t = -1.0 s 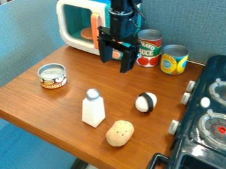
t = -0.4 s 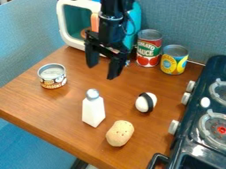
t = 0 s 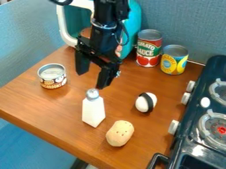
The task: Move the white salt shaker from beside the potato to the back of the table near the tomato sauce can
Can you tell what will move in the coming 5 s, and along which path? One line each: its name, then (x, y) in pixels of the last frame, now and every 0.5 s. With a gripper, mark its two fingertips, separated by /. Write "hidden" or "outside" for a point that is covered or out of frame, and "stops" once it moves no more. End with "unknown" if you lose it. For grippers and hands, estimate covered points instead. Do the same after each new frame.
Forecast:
white salt shaker: (94, 109) (94, 109) (94, 109) (95, 110) (96, 111) (102, 99) (108, 86) (114, 74) (116, 72) (117, 73) (117, 73)
black robot gripper: (82, 74)/(101, 88) (88, 86)/(106, 100) (89, 94)/(107, 107) (85, 100)/(104, 112) (87, 103)/(101, 112) (94, 91)/(107, 99) (100, 79)/(113, 86) (107, 67)/(120, 72) (102, 66)/(117, 71) (95, 66)/(113, 72) (88, 67)/(108, 74)

